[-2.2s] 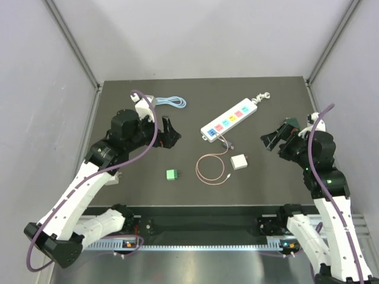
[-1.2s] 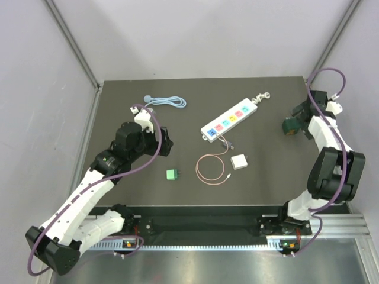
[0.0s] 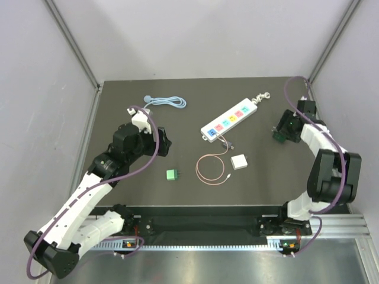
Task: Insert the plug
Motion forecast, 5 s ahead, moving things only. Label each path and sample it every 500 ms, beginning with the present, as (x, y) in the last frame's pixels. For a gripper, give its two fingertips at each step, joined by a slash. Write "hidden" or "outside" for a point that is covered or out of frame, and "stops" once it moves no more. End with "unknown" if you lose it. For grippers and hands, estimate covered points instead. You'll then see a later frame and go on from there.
dark green cube adapter: (281, 134) (255, 147) (236, 149) (227, 146) (220, 146) (220, 147) (219, 151) (219, 156) (221, 160) (228, 129) (237, 109)
white square charger: (239, 162) (233, 165) (229, 167) stops
robot's left gripper: (151, 139)/(171, 142) (164, 141)/(181, 142) (191, 143)/(203, 140) (203, 145)/(212, 138) (211, 148)/(218, 140) (213, 148)/(218, 142) (214, 148)/(217, 146) (218, 153)/(218, 155) (219, 150)/(220, 154) (188, 128)/(202, 130) (171, 138)/(187, 144)
robot's right gripper: (276, 132)/(287, 138) (242, 158)/(254, 158) (235, 153)/(246, 152) (223, 149)/(233, 146) (215, 152)/(224, 147) (212, 152)/(226, 146) (216, 158)/(225, 149) (219, 162)/(221, 154) (220, 160)/(221, 154) (227, 127)/(238, 123) (235, 110)/(245, 103)

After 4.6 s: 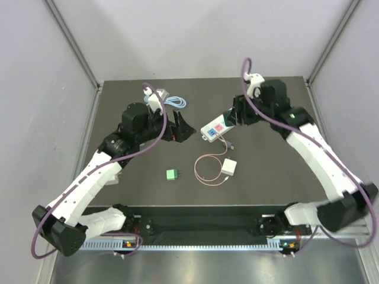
dark green cube adapter: (230, 118) (239, 106) (249, 109) (249, 107) stops
robot's left gripper: (180, 127)/(196, 130) (169, 137)/(186, 143) stops
robot's right gripper: (229, 118)/(240, 114) (237, 107)/(246, 100) (245, 112)/(252, 104) (245, 110)/(252, 102) stops

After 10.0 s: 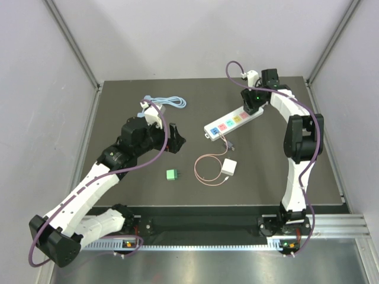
robot's right gripper: (246, 109)/(254, 104) (247, 111)/(257, 105) (248, 113)/(258, 106) (247, 111)/(258, 103) (247, 111)/(258, 103) (247, 108)/(257, 101) (250, 110)/(259, 104) (252, 112)/(260, 106) (251, 112)/(259, 107) (249, 113)/(258, 108) (247, 115)/(260, 110)

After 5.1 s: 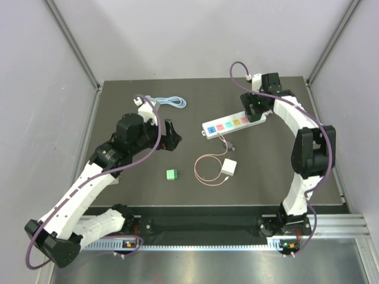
light green plug: (172, 175) (172, 175) (172, 175) (174, 174) (175, 174) (175, 173) hidden hidden (211, 129) (207, 119) (200, 115)
robot's left gripper: (162, 134)/(181, 138) (163, 159)/(181, 159) (164, 174)/(177, 173) (169, 175)/(179, 175) (171, 178)/(187, 178) (172, 165)/(184, 175) (174, 168)/(179, 181) (181, 169)/(184, 176) (204, 141)/(211, 141) (212, 125)/(213, 116) (202, 117)/(200, 108)
robot's right gripper: (246, 115)/(262, 108) (230, 126)/(249, 123) (228, 137)/(246, 136) (226, 138)/(244, 136) (226, 139)/(244, 137) (227, 136)/(245, 133) (230, 136)/(249, 131) (232, 135)/(252, 131) (228, 137)/(246, 129) (207, 132)/(223, 119) (201, 121)/(212, 114)

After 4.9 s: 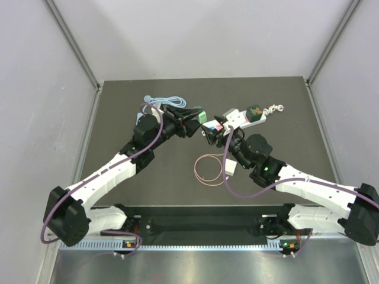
light green plug: (201, 115) (197, 115) (201, 117) (207, 118) (229, 122) hidden (240, 124) (238, 124) (237, 120) stops
robot's left gripper: (205, 119)/(203, 110) (201, 118)/(199, 109) (204, 121)/(203, 113) (206, 125)/(204, 111) (193, 132)/(200, 122) (197, 125)/(197, 124) (201, 123)/(201, 123) (204, 137)/(204, 137) (183, 125)/(194, 123) (161, 123)/(181, 122) (159, 125)/(180, 125)
robot's right gripper: (202, 124)/(214, 116) (199, 122)/(208, 116) (195, 121)/(207, 113) (199, 117)/(203, 114) (228, 122)/(233, 121) (242, 133)/(246, 133) (241, 126)/(246, 127) (237, 126)/(241, 127) (235, 118)/(239, 120) stops

